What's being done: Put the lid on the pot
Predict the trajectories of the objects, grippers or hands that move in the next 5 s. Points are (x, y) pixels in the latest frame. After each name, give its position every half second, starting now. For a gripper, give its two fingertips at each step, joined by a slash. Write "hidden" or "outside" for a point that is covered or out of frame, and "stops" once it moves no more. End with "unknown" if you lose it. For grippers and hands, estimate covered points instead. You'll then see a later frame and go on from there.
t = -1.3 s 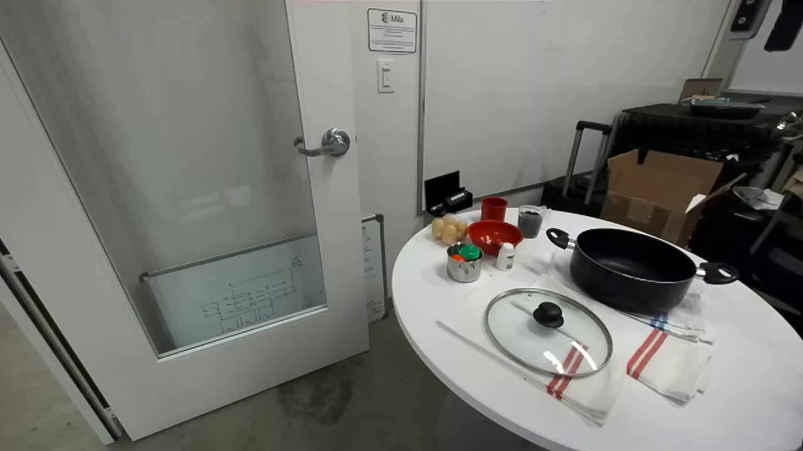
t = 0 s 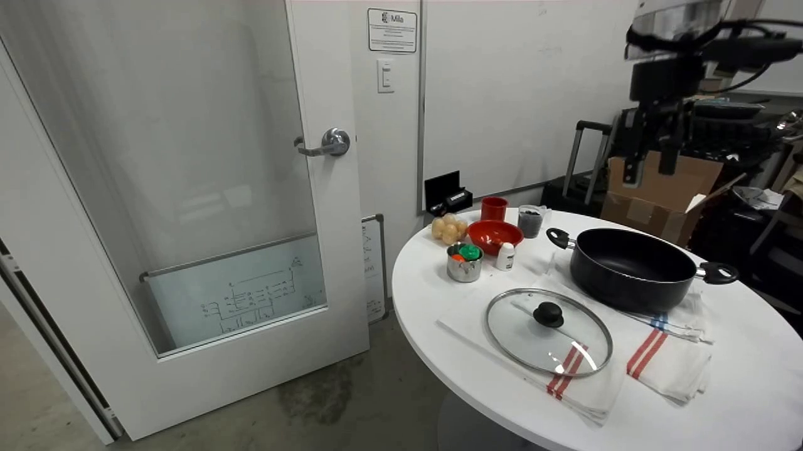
glass lid with black knob: (548, 331) (548, 331) (548, 331) (548, 331) (548, 331) (548, 332) (544, 330) (542, 297) (570, 261) (599, 248) (626, 242)
gripper: (664, 174)/(630, 186) (611, 242)/(580, 257) (588, 280)/(559, 297) (575, 294)/(546, 311) (568, 303)/(538, 319) (560, 312)/(538, 322) (554, 311)/(537, 319) (549, 281)/(531, 287) (579, 241)/(560, 246) (618, 225)/(597, 228) (643, 225)/(621, 226)

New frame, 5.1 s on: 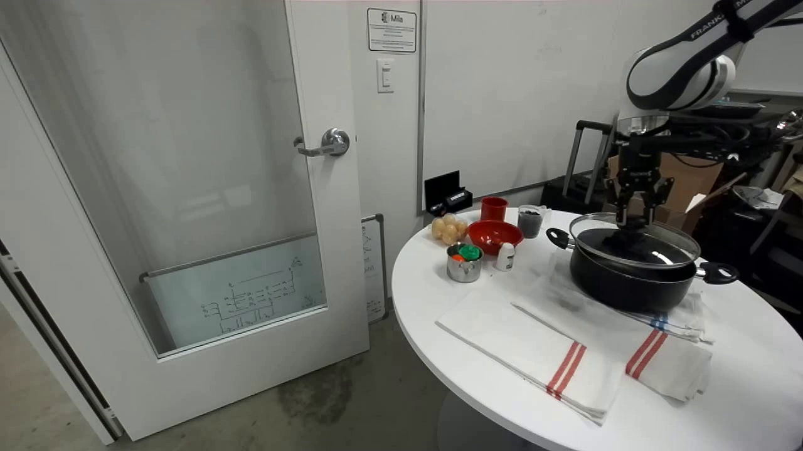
gripper: (647, 226)/(625, 226) (653, 235)/(631, 236) (653, 238)/(631, 238) (655, 239)/(632, 239) (655, 241)/(633, 241) (652, 240)/(630, 240) (652, 240)/(630, 240) (649, 240)/(627, 239) (643, 238)/(621, 238) (643, 238)/(618, 238) (644, 229)/(604, 227)

